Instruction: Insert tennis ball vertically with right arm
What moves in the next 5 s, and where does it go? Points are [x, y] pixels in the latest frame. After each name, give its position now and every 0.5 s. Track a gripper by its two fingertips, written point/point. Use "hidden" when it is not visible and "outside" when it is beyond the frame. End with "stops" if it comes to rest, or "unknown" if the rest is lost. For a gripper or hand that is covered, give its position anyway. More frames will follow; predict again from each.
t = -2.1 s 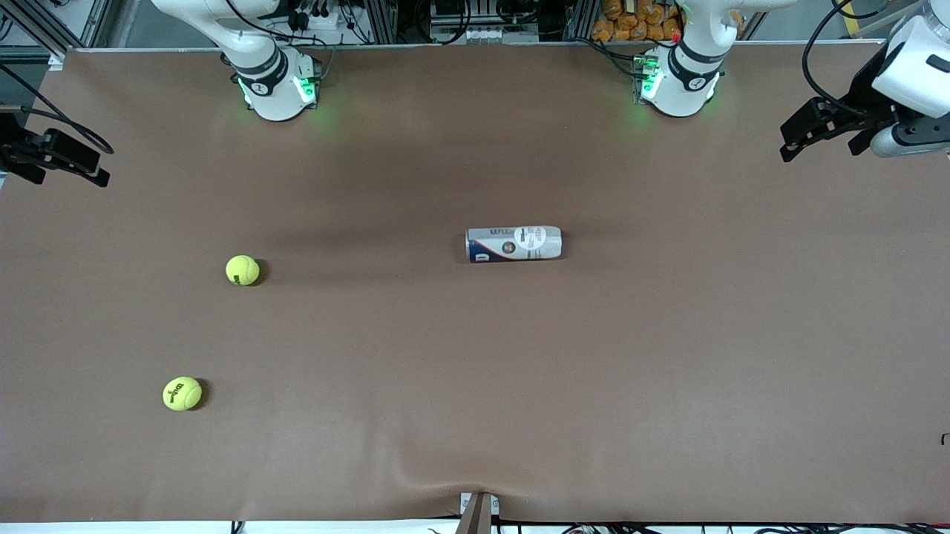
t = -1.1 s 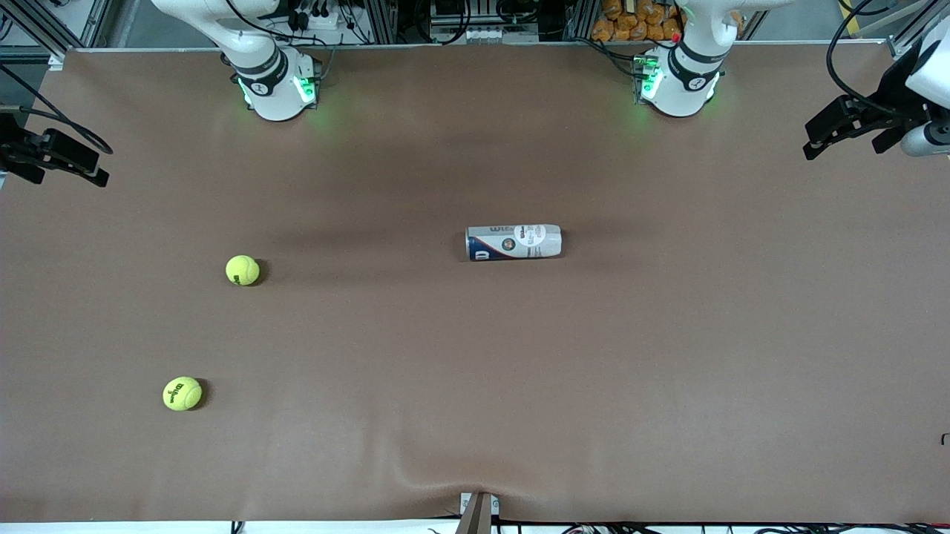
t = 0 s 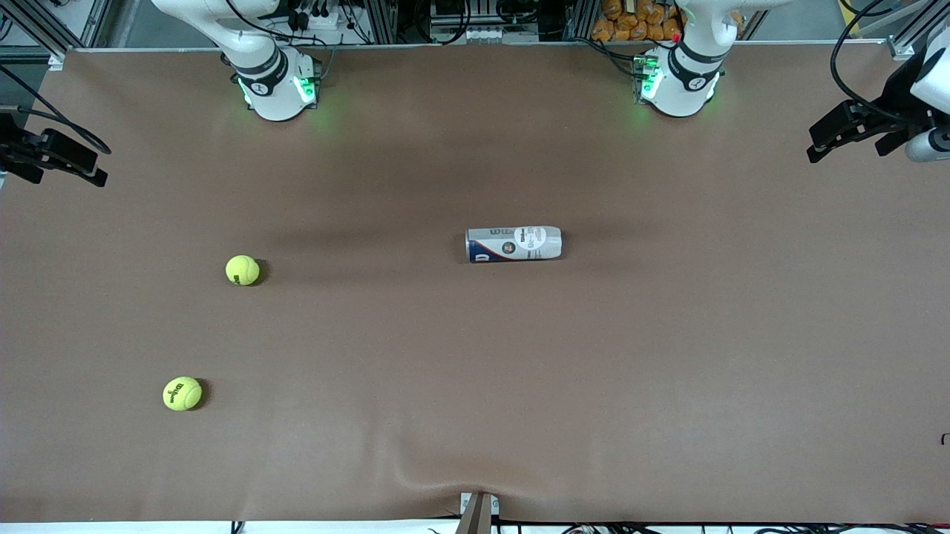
robot's left gripper: [813, 158]/[875, 151] [808, 161]/[870, 154] [796, 164]/[857, 158] [768, 176]/[827, 173] [700, 201]/[756, 205] [631, 208]/[681, 222] [580, 202]/[622, 223] [537, 193]/[560, 220] [537, 203]/[544, 237] [531, 208]/[535, 242] [534, 212]/[540, 245]

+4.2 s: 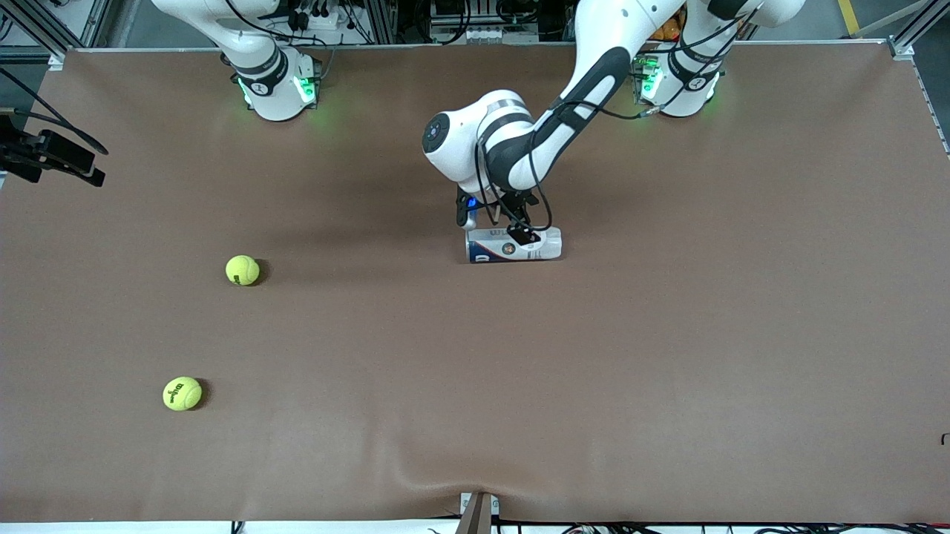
white and blue tennis ball can: [514, 245] [514, 245] [514, 245] [514, 245] [514, 245] [514, 245] [514, 245] [514, 245] [511, 247] [499, 257] [494, 278]
robot's left gripper: [532, 205]/[534, 240] [533, 210]/[538, 244] [534, 212]/[540, 245] [537, 216]/[542, 249] [538, 225]/[545, 258] [540, 226]/[547, 259] [542, 230]/[548, 262] [542, 232]/[547, 260] [542, 233]/[547, 260] [526, 245]/[531, 272] [515, 260]/[527, 289]
robot's right gripper: [42, 177]/[101, 181] [43, 178]/[101, 181] [51, 187]/[108, 191] [60, 197]/[116, 200] [71, 205]/[125, 208] [121, 241]/[168, 245] [161, 263]/[202, 268] [188, 272]/[225, 281] [220, 277]/[255, 287] [226, 274]/[260, 284] [228, 269]/[262, 278]

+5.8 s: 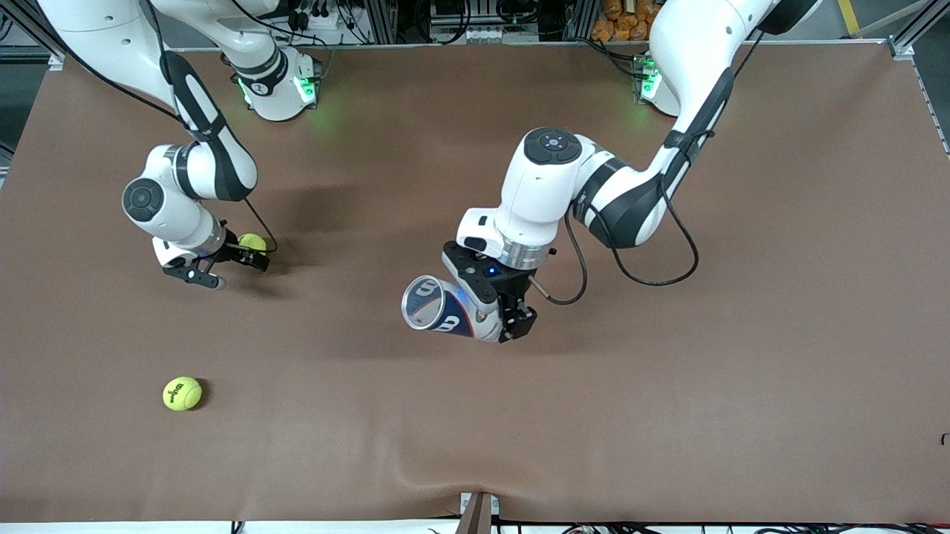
white and blue tennis ball can: [457, 309] [432, 310] [425, 305] [439, 310] [447, 314] stops
yellow tennis ball: [251, 248] [257, 245] [255, 246] [255, 246] [255, 246] [254, 246] [255, 247] [256, 248] [238, 262] [262, 272] [334, 277]
robot's left gripper: [476, 311]/[499, 341] [433, 317]/[458, 346] [409, 317]/[433, 346] [419, 320]/[441, 347] [435, 323]/[455, 348] stops
robot's right gripper: [229, 257]/[262, 267] [227, 244]/[261, 254] [221, 229]/[257, 238] [225, 232]/[262, 238] [238, 232]/[273, 237] [240, 237]/[275, 241] [237, 242]/[273, 243] [244, 244]/[269, 244] [229, 258]/[256, 258] [245, 266]/[274, 271] [347, 267]/[371, 281]

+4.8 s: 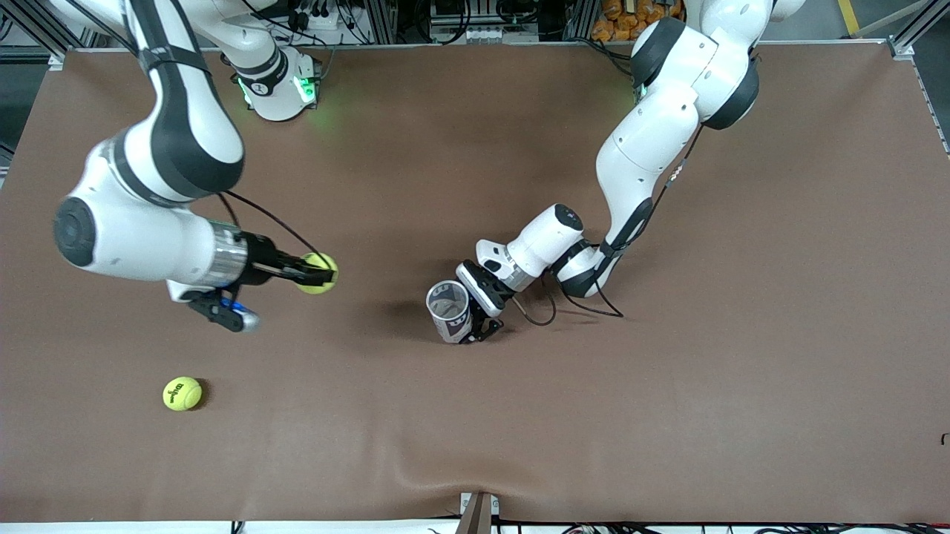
yellow tennis ball: [315, 273] [361, 282] [408, 292] [447, 301] [449, 308] stops
robot's right gripper: [307, 264]/[332, 275] [410, 275]/[433, 292] [452, 282]/[475, 300] [437, 287]/[461, 306] [384, 300]/[416, 328] [240, 345]/[278, 365] [141, 380]/[185, 383] [141, 391]/[185, 390] [153, 393]/[196, 391] [162, 397]/[192, 395] [173, 400]/[204, 398]

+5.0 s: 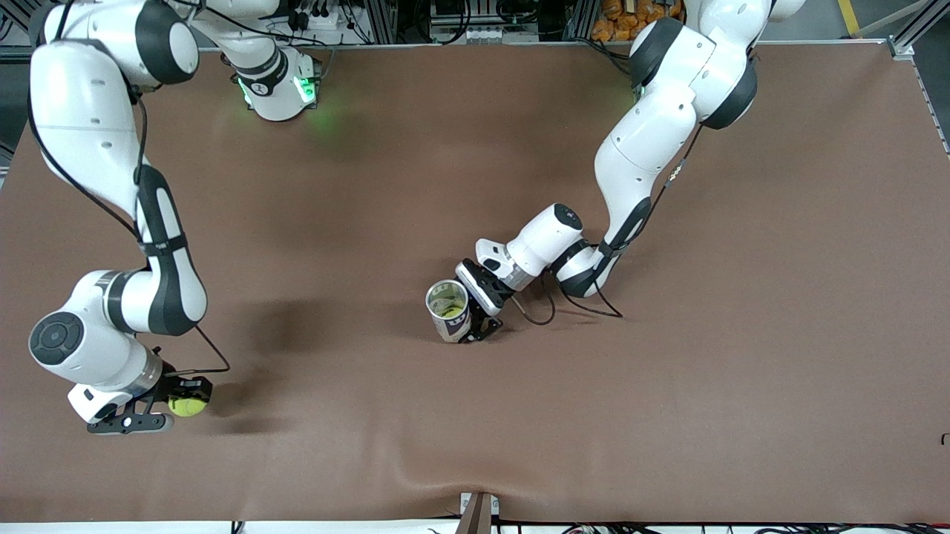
yellow tennis ball: [188, 399] [271, 358] [393, 311] [435, 293] [447, 299] [448, 306] [448, 309] stops
robot's left gripper: [436, 318]/[455, 344] [436, 318]/[454, 344] [436, 318]/[454, 344] [436, 318]/[454, 344] [436, 318]/[454, 344] [436, 318]/[454, 344] [437, 314]/[459, 345] [442, 316]/[465, 347] [451, 316]/[474, 346] [477, 306]/[500, 337] [544, 319]/[570, 349]
robot's right gripper: [174, 399]/[205, 398] [266, 353]/[297, 360] [383, 302]/[408, 319] [430, 280]/[453, 298] [435, 281]/[464, 304] [371, 310]/[403, 336] [228, 306]/[272, 319] [100, 249]/[156, 251] [27, 206]/[88, 206] [8, 188]/[70, 185] [33, 180]/[91, 182]

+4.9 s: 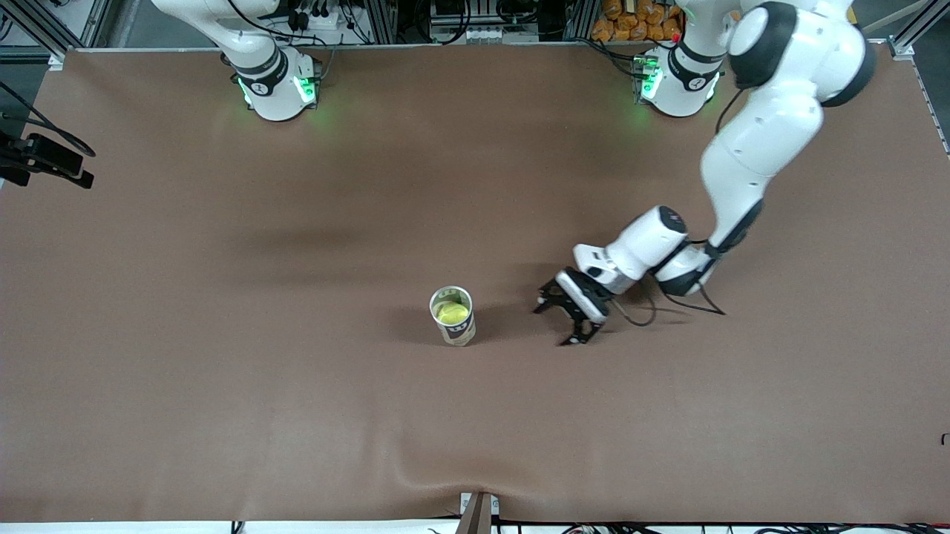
robot's left gripper: [534, 316]/[560, 347] [568, 329]/[598, 358] [581, 349]/[615, 375] [582, 364]/[620, 385] [606, 371]/[651, 382] [636, 324]/[688, 330] [720, 256]/[780, 264] [746, 247]/[807, 256] [738, 248]/[803, 255] [762, 236]/[832, 240] [795, 202]/[865, 200]

